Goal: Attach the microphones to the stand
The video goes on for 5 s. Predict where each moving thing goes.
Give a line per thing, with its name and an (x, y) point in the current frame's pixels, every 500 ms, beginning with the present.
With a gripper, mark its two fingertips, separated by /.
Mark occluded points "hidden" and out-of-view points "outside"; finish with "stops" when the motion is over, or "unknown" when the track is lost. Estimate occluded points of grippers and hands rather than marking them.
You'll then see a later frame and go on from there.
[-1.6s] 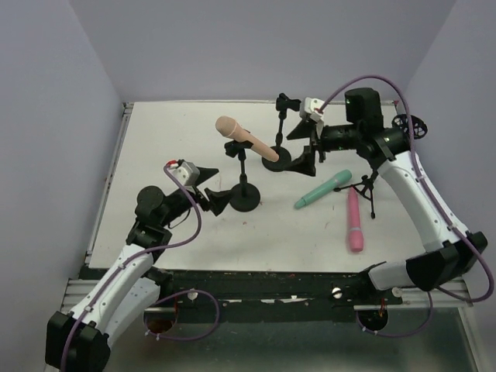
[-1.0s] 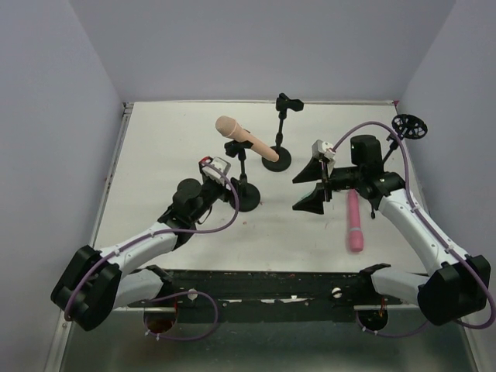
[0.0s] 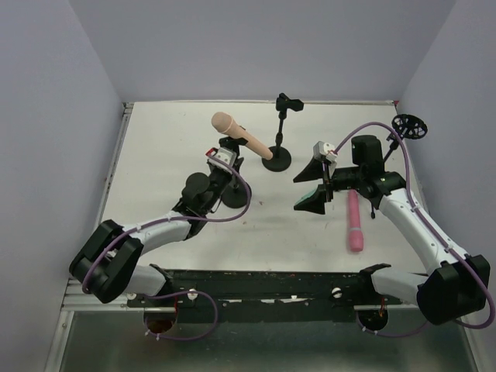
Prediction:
peach microphone: (241, 136) (189, 98) (148, 70) (150, 77) stops
black round-base microphone stand: (235, 176) (193, 142) (161, 117) (163, 121) stops
robot's left gripper: (240, 155)/(241, 155) (167, 101)/(168, 101) (156, 98)/(157, 97) (147, 110)/(165, 109) (148, 133)/(172, 132) (164, 130)/(185, 130) (204, 150)/(223, 162) (211, 160)/(230, 173) (207, 156)/(227, 172) (209, 157)/(228, 174) (211, 159)/(230, 177)
robot's right gripper: (294, 206)/(294, 180) (294, 208)/(293, 183) (295, 210)/(292, 187) (297, 208)/(296, 184) (299, 209)/(298, 183) (300, 211)/(302, 186) (309, 185)/(317, 160) (300, 165)/(309, 144) (285, 140)/(298, 121) (277, 139)/(290, 123) (276, 138)/(288, 123)

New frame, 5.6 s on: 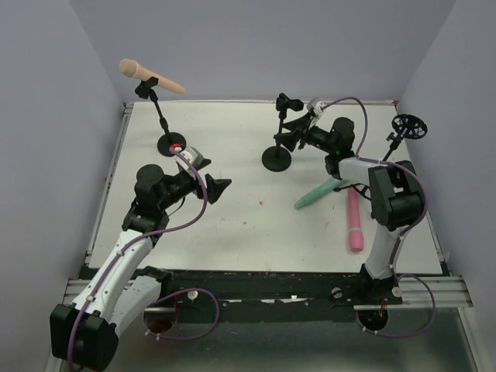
black round-base microphone stand: (280, 136) (280, 138) (257, 183) (249, 200) stops
green microphone: (324, 189) (324, 189) (324, 189) (324, 189) (324, 189) (324, 189) (324, 189) (324, 189) (324, 189) (315, 186) (303, 181)
robot's left gripper: (212, 161)/(231, 179) (213, 161)/(232, 180) (208, 165)/(227, 187) (211, 177)/(228, 203) (215, 182)/(231, 208) (206, 177)/(225, 200) (200, 175)/(221, 196) stops
robot's right gripper: (274, 135)/(283, 125) (274, 125)/(275, 123) (245, 173)/(245, 170) (247, 200)/(245, 187) (275, 197)/(274, 171) (294, 194)/(301, 174) (301, 187)/(321, 180) (302, 194)/(326, 194) (306, 190)/(331, 193) (304, 191)/(319, 191) (299, 196)/(314, 193)

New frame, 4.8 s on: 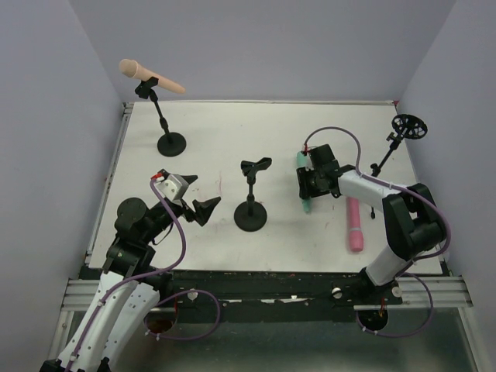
green microphone: (304, 181) (302, 181) (303, 181) (305, 181) (303, 168) (299, 153) (295, 140) (294, 141) (293, 141) (284, 139) (277, 144)
robot's left gripper: (199, 176)/(220, 196) (199, 177)/(220, 197) (199, 177)/(220, 197) (199, 177)/(220, 197) (199, 177)/(221, 198) (209, 179)/(226, 205) (221, 170)/(235, 198) (237, 152)/(250, 181) (246, 153)/(257, 182) (246, 154)/(258, 178) (249, 160)/(256, 174)
robot's right gripper: (301, 195)/(313, 192) (295, 188)/(312, 184) (295, 175)/(310, 173) (296, 173)/(307, 172) (294, 165)/(302, 164) (289, 144)/(294, 138) (285, 137)/(284, 128) (287, 145)/(285, 135) (286, 144)/(283, 134) (277, 142)/(273, 133) (269, 142)/(265, 136)

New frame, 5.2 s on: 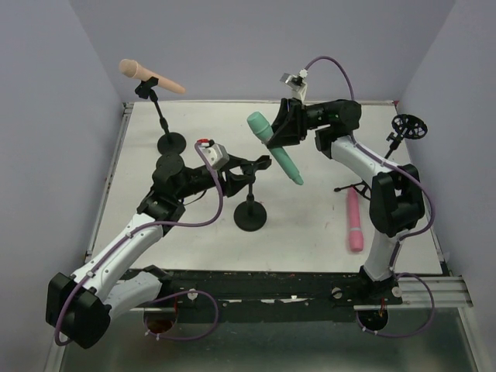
green microphone: (274, 147) (276, 136) (278, 130) (279, 132) (281, 134) (271, 137) (229, 148) (205, 164) (215, 144) (240, 128) (245, 124)
robot's left gripper: (248, 162)/(256, 176) (246, 158)/(259, 181) (233, 131)/(250, 157) (247, 102)/(263, 110) (264, 100)/(271, 100) (261, 100)/(269, 103) (218, 109)/(227, 119) (190, 131)/(201, 144) (201, 112)/(214, 124) (229, 92)/(240, 103) (240, 86)/(250, 97)
robot's right gripper: (265, 145)/(261, 141) (266, 134)/(261, 130) (267, 126)/(262, 124) (268, 127)/(262, 126) (267, 129)/(261, 128) (274, 134)/(260, 132) (287, 122)/(270, 114) (295, 95)/(273, 73) (270, 135)/(271, 107) (265, 168)/(257, 136) (259, 169)/(253, 144)

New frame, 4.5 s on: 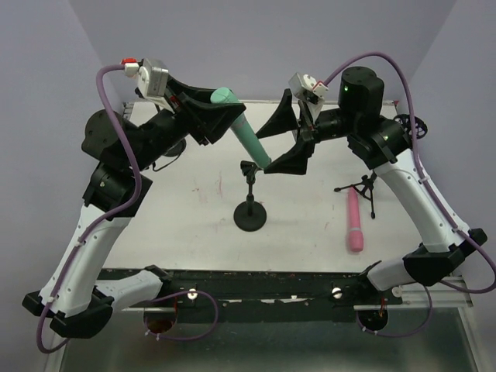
green microphone: (240, 128) (245, 124) (249, 120) (273, 116) (283, 129) (279, 141) (276, 144) (273, 145) (270, 145) stops
robot's left gripper: (231, 92)/(242, 102) (240, 85)/(250, 97) (240, 84)/(250, 95) (223, 115)/(243, 142) (230, 152)/(246, 181) (242, 153)/(254, 183) (246, 156)/(256, 182) (251, 161)/(257, 178) stops
robot's right gripper: (264, 168)/(256, 136) (259, 168)/(253, 145) (259, 165)/(255, 154) (282, 156)/(280, 146) (288, 172)/(287, 162) (285, 177)/(284, 167) (284, 177)/(283, 167) (281, 177)/(280, 167) (275, 175)/(273, 165) stops

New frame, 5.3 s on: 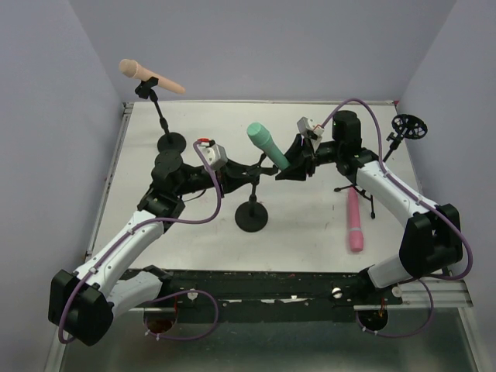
black round-base microphone stand: (253, 198) (254, 200) (254, 202) (256, 206) (256, 207) (256, 207) (256, 207) (256, 207) (247, 204) (213, 189) (152, 165)
green microphone: (268, 146) (264, 157) (268, 160) (271, 164) (272, 165) (272, 165) (272, 165) (272, 165) (260, 163) (217, 145) (135, 117)
robot's left gripper: (253, 171)/(255, 176) (253, 173)/(255, 179) (253, 174)/(255, 182) (247, 169)/(256, 193) (234, 184)/(245, 209) (234, 160)/(246, 192) (234, 178)/(247, 205) (251, 177)/(261, 197) (261, 188)/(261, 188) (213, 164)/(213, 164) (144, 146)/(144, 146)
robot's right gripper: (275, 177)/(273, 167) (267, 189)/(263, 179) (264, 193)/(260, 183) (265, 197)/(259, 182) (273, 195)/(266, 169) (277, 197)/(271, 169) (279, 199)/(273, 172) (281, 196)/(276, 169) stops

